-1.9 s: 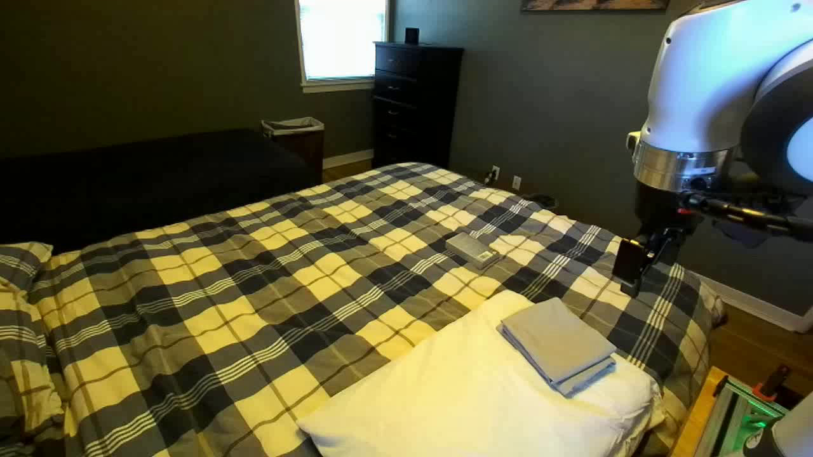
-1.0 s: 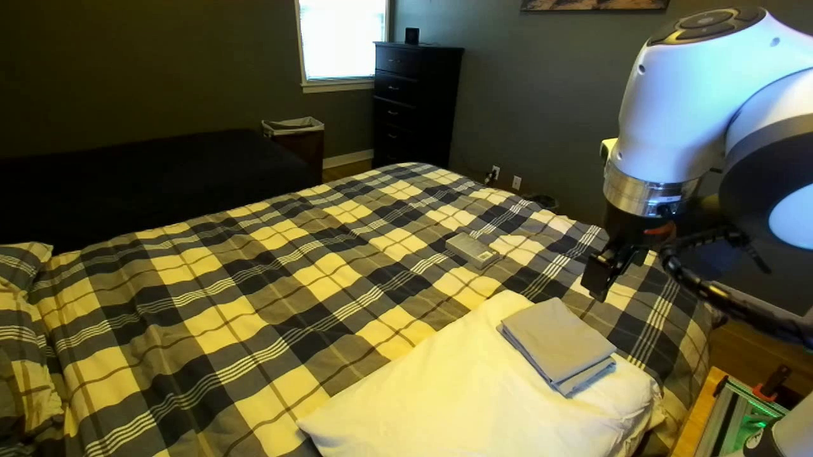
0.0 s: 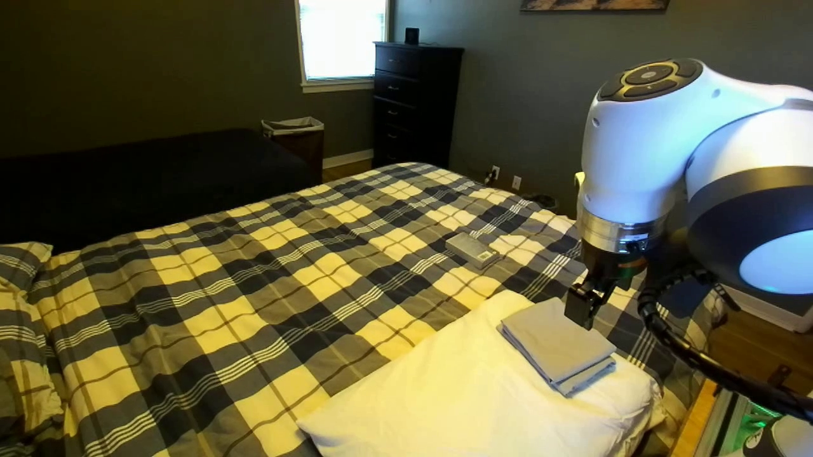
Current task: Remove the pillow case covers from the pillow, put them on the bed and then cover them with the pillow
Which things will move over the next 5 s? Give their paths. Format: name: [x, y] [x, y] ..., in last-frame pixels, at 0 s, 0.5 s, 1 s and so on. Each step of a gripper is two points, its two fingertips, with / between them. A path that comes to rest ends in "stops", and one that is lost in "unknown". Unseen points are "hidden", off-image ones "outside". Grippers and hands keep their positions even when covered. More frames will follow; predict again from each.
folded grey pillowcases: [558, 345] [558, 345] [558, 345] [558, 345] [558, 345] [558, 345] [558, 345] [558, 345] [558, 344] [561, 337] [568, 325]
gripper: [618, 286]/[585, 322] [620, 277]/[587, 313] [618, 246]/[589, 276] [596, 268]/[568, 293] [585, 295]/[559, 320] [584, 295]/[557, 320] [574, 311]/[548, 335] [549, 323]/[525, 346] [547, 337]/[522, 362] [558, 336]/[544, 351] [561, 324]/[556, 328]

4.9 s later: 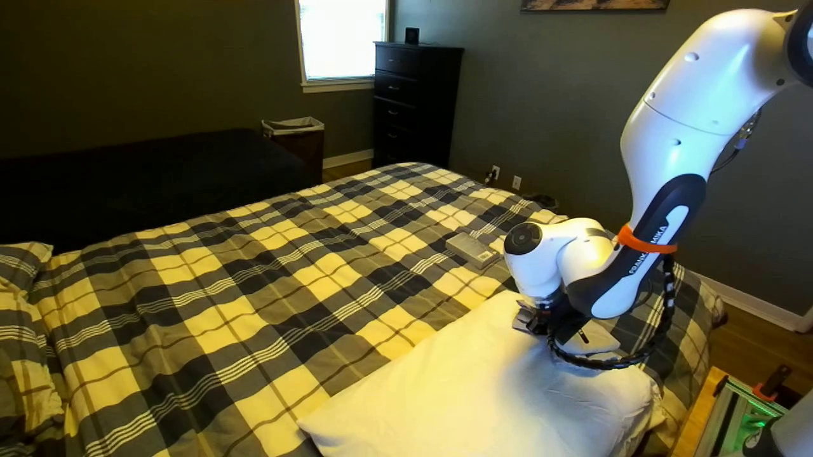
folded grey pillowcases: [567, 326] [577, 314] [590, 307] [602, 301] [608, 303] [607, 310] [599, 314] stops
gripper: [560, 326]/[554, 331] [575, 301]/[569, 305] [581, 288]/[575, 291] [602, 278]/[596, 281] [619, 276]/[612, 278] [605, 294]/[598, 295] [593, 300]/[579, 303] [575, 302]/[546, 311] [566, 314]/[536, 324] [558, 329]/[529, 336] [563, 336]/[535, 342]

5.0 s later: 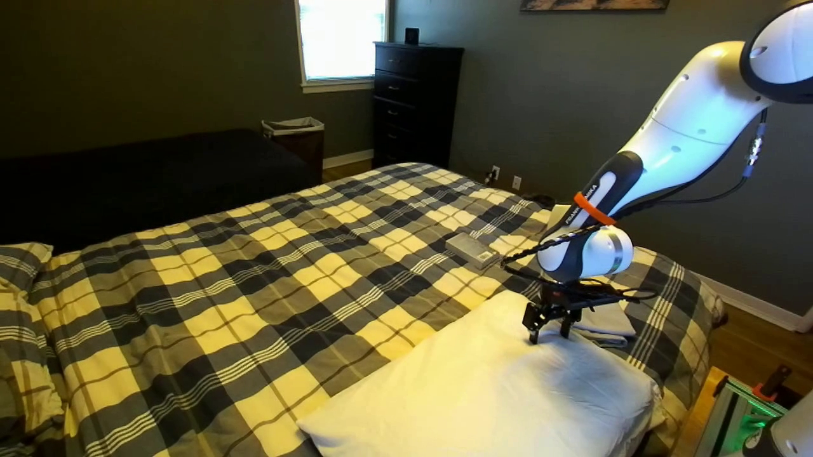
white pillow: [495, 399] [495, 399] [495, 399] [497, 396] [497, 391] [497, 386] [511, 370] [530, 352] [548, 335] [547, 329] [548, 324]
gripper: [563, 336]/[535, 342] [560, 343]/[538, 349] [551, 345]/[543, 347] [548, 341]/[546, 341] [543, 326]/[541, 327] [540, 306]/[539, 306] [553, 275]/[551, 275] [574, 252]/[572, 252] [596, 234]/[593, 234] [586, 226]/[584, 227] [582, 220]/[580, 221]

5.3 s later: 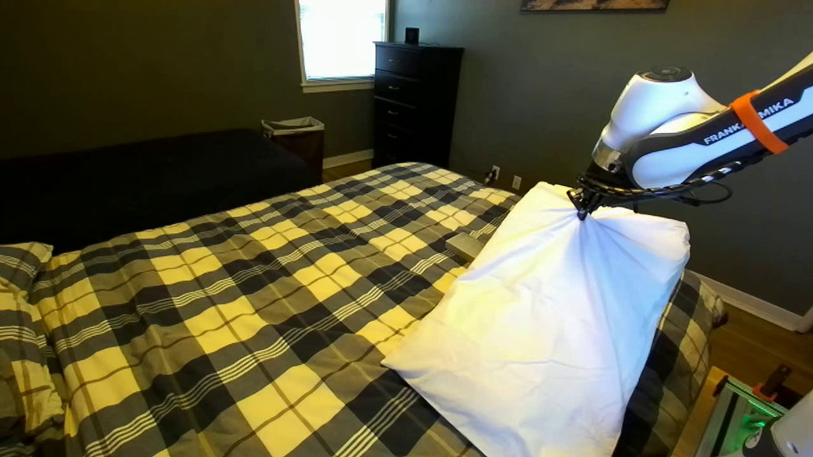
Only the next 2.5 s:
white pillow: [549, 321] [563, 315] [578, 309] [573, 326] [564, 340] [564, 340]
gripper: [584, 217]/[582, 217] [603, 212]/[601, 212] [626, 207]/[624, 207] [631, 207]/[622, 208] [625, 196]/[595, 200] [610, 214]/[573, 218]

